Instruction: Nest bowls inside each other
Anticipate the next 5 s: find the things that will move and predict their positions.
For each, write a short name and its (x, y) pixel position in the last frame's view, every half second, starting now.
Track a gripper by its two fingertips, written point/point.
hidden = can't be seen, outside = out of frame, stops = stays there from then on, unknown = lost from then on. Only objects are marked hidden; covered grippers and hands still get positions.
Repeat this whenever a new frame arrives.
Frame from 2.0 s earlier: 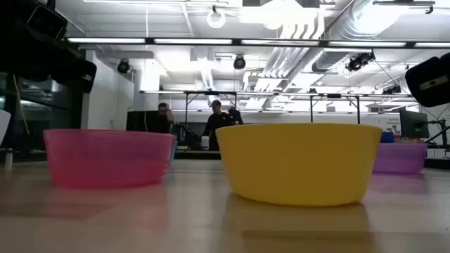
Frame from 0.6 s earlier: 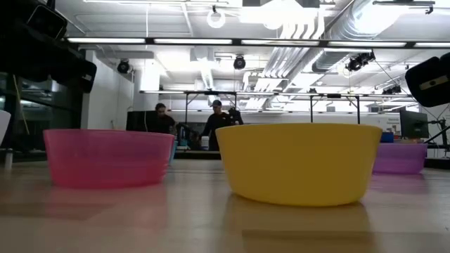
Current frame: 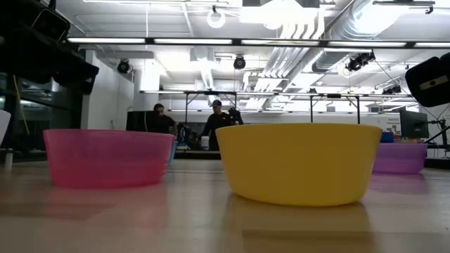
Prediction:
robot's left gripper: (95, 70)/(80, 63) (99, 46)/(85, 33) (112, 40)/(103, 29) (111, 80)/(106, 72) (104, 92)/(99, 87) (122, 122)/(115, 124) (128, 126)/(121, 131) (131, 133)/(123, 135) (123, 142)/(115, 145) (128, 138)/(120, 140) (123, 137)/(117, 139)
robot's right gripper: outside outside outside outside/(436, 6) (432, 7)/(402, 33) (432, 13)/(403, 38) stops

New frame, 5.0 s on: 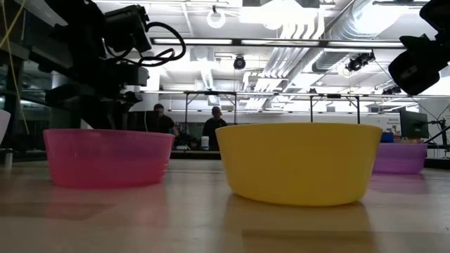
blue bowl: hidden hidden hidden hidden (102, 80) (75, 59) (39, 30) hidden hidden hidden hidden
robot's left gripper: (123, 137)/(117, 139) (120, 138)/(119, 138) (120, 137)/(120, 137) (128, 108)/(128, 108) (114, 66)/(114, 66) (83, 35)/(83, 35) outside outside outside outside outside

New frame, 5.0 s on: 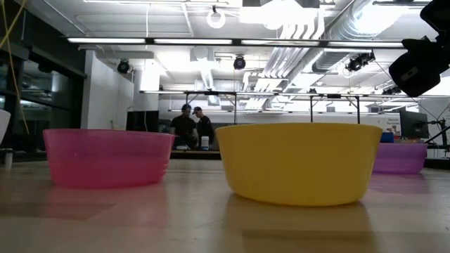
robot's left gripper: outside outside (4, 63)/outside (116, 88)/(116, 89) (131, 95)/(133, 95) (134, 100)/(135, 100) (138, 109)/(134, 110) (147, 112)/(143, 112) (165, 113)/(160, 112) (166, 111)/(160, 109) (166, 122)/(160, 121)
robot's right gripper: (435, 16)/(405, 41) (434, 16)/(405, 41) (434, 17)/(405, 41) (435, 17)/(406, 42) (437, 29)/(407, 52) (437, 29)/(407, 52) (436, 28)/(408, 52) (436, 29)/(407, 53) (437, 32)/(408, 55) (438, 38)/(409, 61) (438, 38)/(409, 61)

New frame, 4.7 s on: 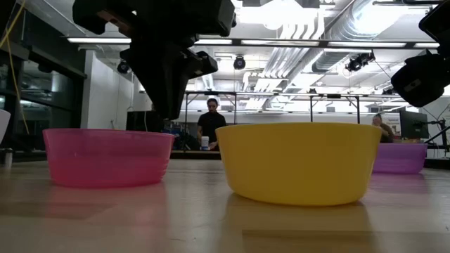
pink bowl: (108, 157) (108, 157) (112, 157) (118, 157) (122, 157) stops
robot's left gripper: (172, 110)/(167, 109) (163, 126)/(157, 126) (170, 128)/(164, 128) (176, 123)/(171, 123) (176, 121)/(170, 121) (180, 121)/(174, 120) (174, 121)/(168, 120) (174, 121)/(168, 120) (184, 120)/(179, 119) (177, 122)/(173, 120) (172, 122)/(167, 121)

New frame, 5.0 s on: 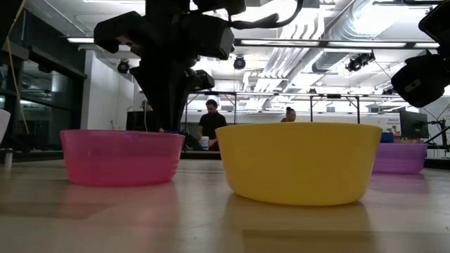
pink bowl: (122, 157) (122, 157) (122, 157) (120, 157) (118, 157) (117, 157) (124, 142) (105, 107) (45, 79) (4, 61) (0, 39)
robot's left gripper: (172, 122)/(167, 121) (176, 123)/(162, 120) (162, 141)/(146, 140) (171, 134)/(156, 132) (167, 134)/(161, 133) (162, 133)/(162, 133) (159, 128)/(159, 128) (154, 75)/(154, 75) (92, 56)/(92, 56) (57, 47)/(57, 47) (32, 22)/(32, 22)
robot's right gripper: (438, 38)/(409, 61) (438, 38)/(409, 61) (437, 38)/(409, 61) (436, 39)/(408, 61) (436, 39)/(408, 61) (436, 39)/(408, 61) (436, 39)/(408, 61) (436, 39)/(408, 61) (436, 38)/(408, 60) (435, 31)/(407, 55) (434, 24)/(406, 49)

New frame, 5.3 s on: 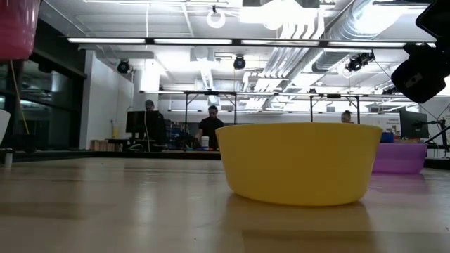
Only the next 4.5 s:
robot's left gripper: (30, 2)/(30, 2) outside outside outside outside outside outside outside outside outside

